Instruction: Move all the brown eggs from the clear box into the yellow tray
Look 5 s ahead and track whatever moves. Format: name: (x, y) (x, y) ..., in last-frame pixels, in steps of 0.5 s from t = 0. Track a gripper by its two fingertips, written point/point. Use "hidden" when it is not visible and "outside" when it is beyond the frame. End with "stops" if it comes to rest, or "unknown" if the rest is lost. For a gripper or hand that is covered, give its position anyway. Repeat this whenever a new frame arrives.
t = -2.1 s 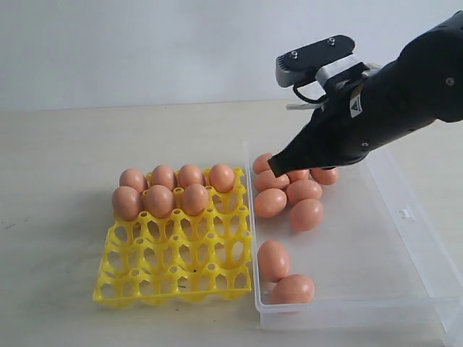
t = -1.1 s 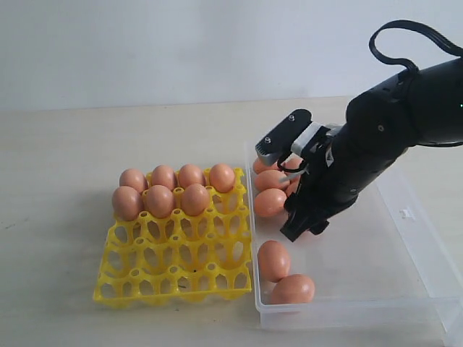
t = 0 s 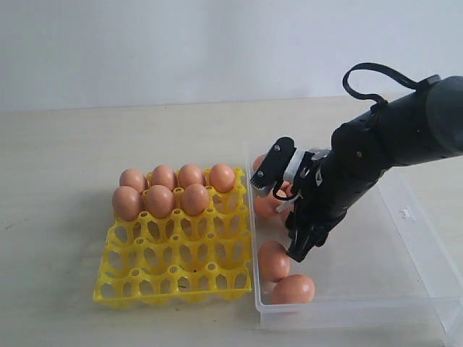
brown egg: (297, 216) (287, 164) (272, 141) (237, 149) (211, 155) hidden hidden hidden (225, 199) stops
robot's right gripper: (293, 238)/(308, 209) (281, 182)/(298, 156) (273, 168)/(296, 146) (214, 188)/(237, 165) (197, 149)/(225, 133) (202, 167)/(230, 156) (205, 176)/(232, 166) (201, 171)/(236, 157) (277, 161)/(278, 161) (319, 182)/(341, 155) (303, 198)/(316, 164)

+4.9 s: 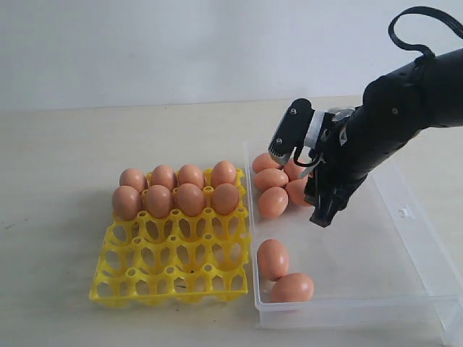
brown egg: (304, 192) (301, 191) (294, 170) (240, 138) (150, 146) (113, 189) (109, 199) (119, 225) (122, 231) stops
robot's right gripper: (310, 203)/(322, 171) (294, 202)/(308, 169) (294, 206)/(305, 181) (236, 142)/(261, 119) (121, 186)/(150, 163) (96, 206)/(124, 187) (88, 205)/(116, 190) (94, 199)/(125, 187) (107, 181)/(126, 173) (308, 209)/(310, 207) (260, 234)/(297, 226)

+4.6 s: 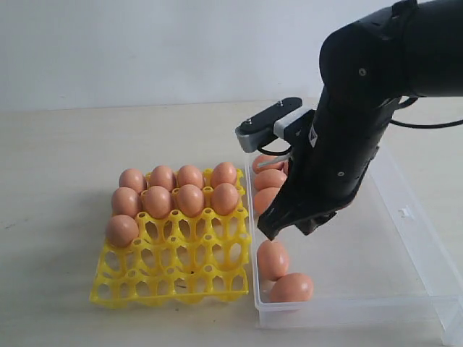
brown egg: (273, 260) (275, 259) (276, 257) (278, 255) hidden hidden (153, 228) stops
robot's right gripper: (302, 227)/(308, 222) (255, 236)/(292, 230) (255, 247)/(292, 241) (255, 258)/(288, 253) (224, 186)/(255, 180) (135, 210)/(164, 197) (147, 208)/(176, 197) (310, 175)/(311, 175) (289, 226)/(286, 182) (261, 221)/(259, 182) (264, 214)/(264, 184)

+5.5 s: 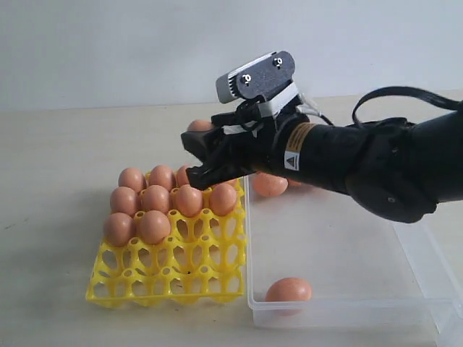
brown egg: (200, 135) (184, 184) (181, 210) (185, 220) (187, 226) stops
brown egg: (270, 184) (270, 184) (270, 184) (270, 184) (260, 179) (236, 166) (212, 152) (210, 175) hidden (224, 226) (224, 226)
robot's right gripper: (182, 142)/(210, 126) (162, 199)/(188, 188) (161, 208)/(192, 198) (251, 149)/(252, 149) (283, 199)/(295, 159) (269, 203)/(276, 172) (211, 157)/(237, 138) (193, 207)/(218, 191) (198, 207)/(230, 191) (246, 162)/(247, 161) (314, 145)/(339, 136)

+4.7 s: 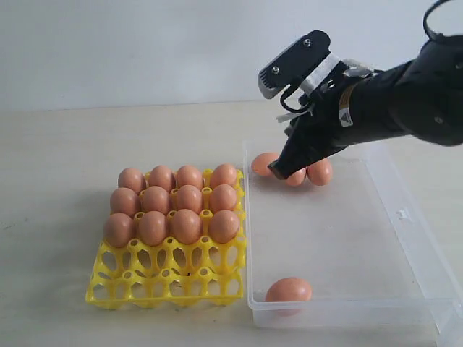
brown egg: (320, 171) (320, 171) (320, 171) (323, 162) (242, 188) (140, 223) (99, 243) (101, 254) (106, 258) stops
robot's right gripper: (290, 134)/(291, 133) (314, 156)/(354, 149) (307, 159)/(342, 162) (311, 160)/(339, 161) (205, 128)/(232, 127) (98, 236)/(126, 216) (85, 251)/(112, 233) (84, 246)/(116, 228) (102, 193)/(105, 192) (309, 128)/(312, 128) (283, 151)/(315, 167)

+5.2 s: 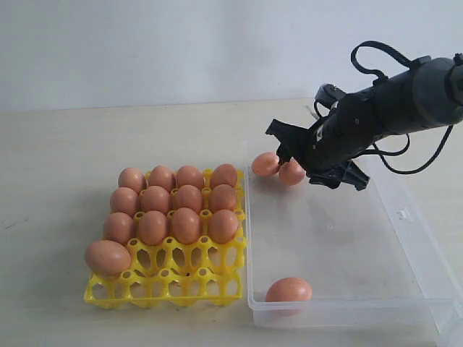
brown egg: (292, 171) (291, 162) (234, 147) (171, 202) (135, 238) (141, 247) (146, 255) (148, 258) stops
brown egg: (267, 164) (265, 164) (264, 163) (264, 163) (264, 163) (264, 163) (264, 163) (264, 163) (262, 164) (260, 167) (259, 172)
robot's right gripper: (282, 161)/(312, 180) (283, 163)/(308, 178) (191, 129)/(221, 125) (122, 231)/(143, 201) (124, 257)/(147, 229) (136, 208)/(147, 200) (280, 126)/(305, 124) (278, 180)/(280, 141) (262, 188)/(264, 151) (261, 175)/(263, 156) (272, 147)/(272, 147)

